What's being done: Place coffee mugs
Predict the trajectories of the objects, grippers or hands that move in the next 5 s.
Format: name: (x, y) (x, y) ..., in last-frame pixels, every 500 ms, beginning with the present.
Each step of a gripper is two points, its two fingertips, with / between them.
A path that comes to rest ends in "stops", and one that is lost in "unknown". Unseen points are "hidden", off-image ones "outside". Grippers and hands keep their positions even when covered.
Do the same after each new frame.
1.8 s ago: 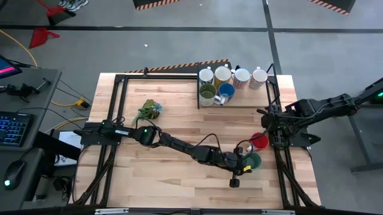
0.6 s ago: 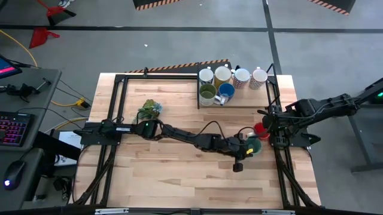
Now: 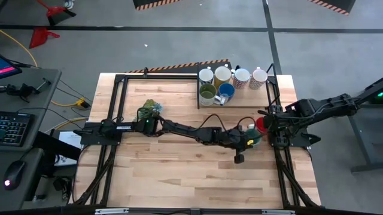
teal green mug: (252, 137) (250, 131) (248, 125) (246, 120) stops
robot's left gripper: (250, 147)/(250, 147) (248, 140)/(248, 140) (246, 135)/(246, 135) (246, 129)/(246, 129) (244, 129)/(244, 129) (250, 134)/(250, 134) (219, 166)/(219, 166) (184, 151)/(184, 151) (161, 128)/(161, 128) (177, 121)/(177, 121) (183, 129)/(183, 129)
robot's right gripper: (268, 132)/(268, 128) (268, 132)/(268, 128) (269, 132)/(269, 129) (269, 133)/(269, 129) (269, 133)/(269, 129) (269, 133)/(269, 129) (270, 132)/(270, 128) (262, 129)/(262, 126) (251, 135)/(251, 132) (242, 140)/(241, 136) (236, 130)/(236, 126)

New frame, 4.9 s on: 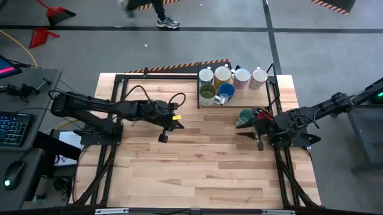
robot's left gripper: (184, 128)/(184, 128) (186, 126)/(186, 126) (187, 113)/(187, 113) (188, 115)/(188, 115) (189, 116)/(189, 116) (189, 118)/(188, 119) stops
robot's right gripper: (236, 133)/(236, 129) (235, 120)/(236, 116) (235, 116)/(236, 111) (235, 110)/(237, 107) (234, 114)/(235, 110) (248, 101)/(251, 98) (250, 106)/(252, 103) (248, 110)/(250, 108) (242, 107)/(244, 104) (246, 110)/(248, 107) (246, 112)/(248, 109)

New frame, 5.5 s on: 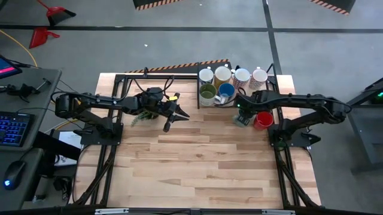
teal green mug: (243, 119) (243, 118) (242, 118) (242, 118) (242, 118) (242, 119) (241, 120) (241, 120) (240, 125) (239, 129) (239, 130)
robot's right gripper: (246, 111)/(248, 108) (241, 113)/(243, 111) (246, 108)/(248, 105) (248, 111)/(250, 109) (246, 115)/(249, 113) (244, 114)/(246, 111) (243, 112)/(244, 112) (243, 113)/(243, 113) (239, 118)/(239, 118) (235, 122)/(235, 122) (234, 123)/(233, 119)

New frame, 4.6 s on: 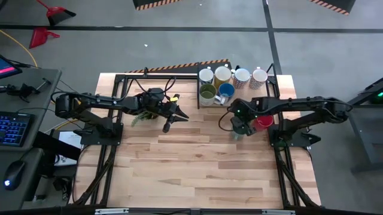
teal green mug: (239, 130) (239, 130) (239, 130) (238, 130) (238, 130) (238, 130) (238, 131) (238, 131) (240, 122) (244, 110) (244, 105)
robot's right gripper: (235, 123)/(234, 122) (233, 123)/(232, 119) (234, 122)/(233, 118) (241, 126)/(241, 121) (240, 122)/(242, 118) (240, 121)/(242, 118) (239, 124)/(240, 120) (239, 124)/(239, 124) (244, 113)/(244, 113) (248, 104)/(248, 104) (249, 96)/(249, 96)

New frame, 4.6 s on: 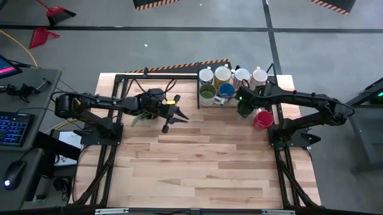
teal green mug: (245, 108) (244, 104) (243, 100) (242, 96) stops
robot's right gripper: (249, 102)/(249, 102) (249, 95)/(249, 95) (249, 92)/(249, 92) (247, 92)/(247, 92) (246, 91)/(247, 90) (246, 91)/(247, 90) (245, 89)/(246, 88) (244, 88)/(245, 87) (245, 89)/(246, 88) (243, 89)/(247, 86) (248, 90)/(252, 87)

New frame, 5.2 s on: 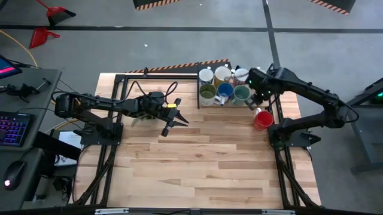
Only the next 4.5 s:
red mug with white handle: (262, 120) (262, 120) (262, 120) (262, 120) (262, 120) (261, 121) (254, 126) (248, 131) (247, 134) (247, 136)
robot's right gripper: (254, 99)/(258, 96) (263, 113)/(267, 110) (259, 125)/(263, 121) (256, 128)/(259, 125) (251, 128)/(254, 125) (252, 127)/(253, 127) (252, 132)/(252, 132) (245, 141)/(245, 141) (247, 146)/(247, 146) (247, 145)/(247, 142)

